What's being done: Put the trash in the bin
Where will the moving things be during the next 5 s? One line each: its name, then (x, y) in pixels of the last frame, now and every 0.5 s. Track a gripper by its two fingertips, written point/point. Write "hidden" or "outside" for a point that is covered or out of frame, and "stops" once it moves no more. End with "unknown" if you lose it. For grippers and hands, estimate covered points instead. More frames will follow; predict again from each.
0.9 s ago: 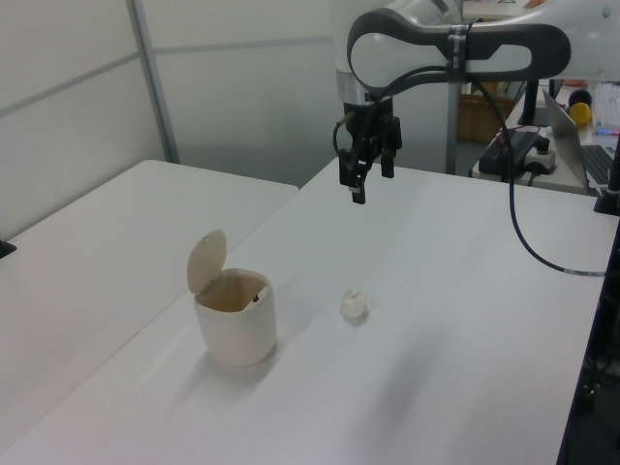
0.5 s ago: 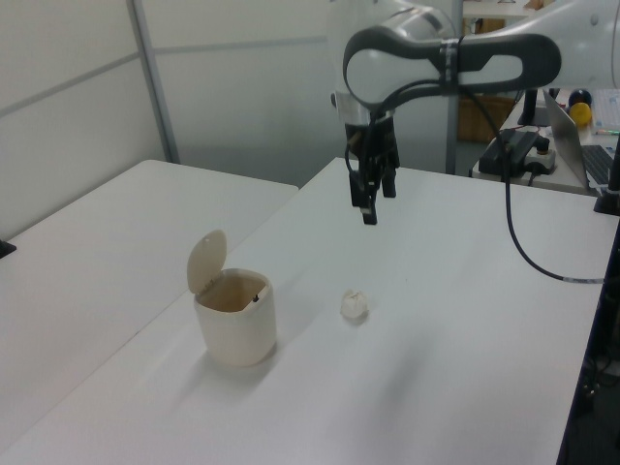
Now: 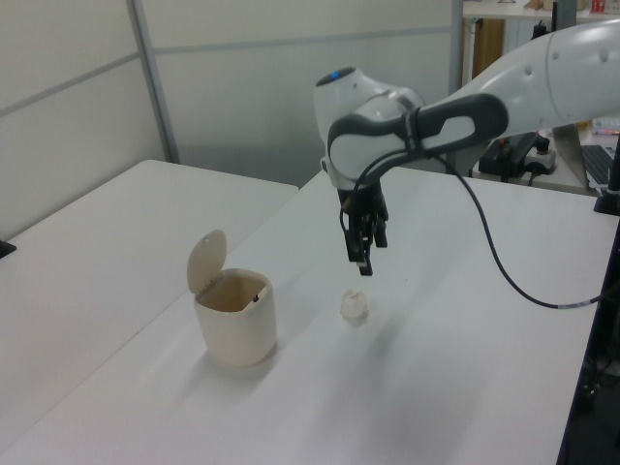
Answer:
crumpled white paper ball: (354, 305) (354, 305) (354, 303) (333, 277) (274, 259) (241, 275) hidden hidden hidden hidden hidden
gripper: (381, 248)/(367, 273) (377, 278)/(363, 305) (366, 291)/(353, 315) (350, 289)/(343, 302) (282, 253)/(273, 269) (251, 257)/(237, 279) (294, 240)/(275, 268) (351, 204)/(331, 231) (366, 196)/(345, 222) (368, 197)/(348, 223) (371, 197)/(351, 222)

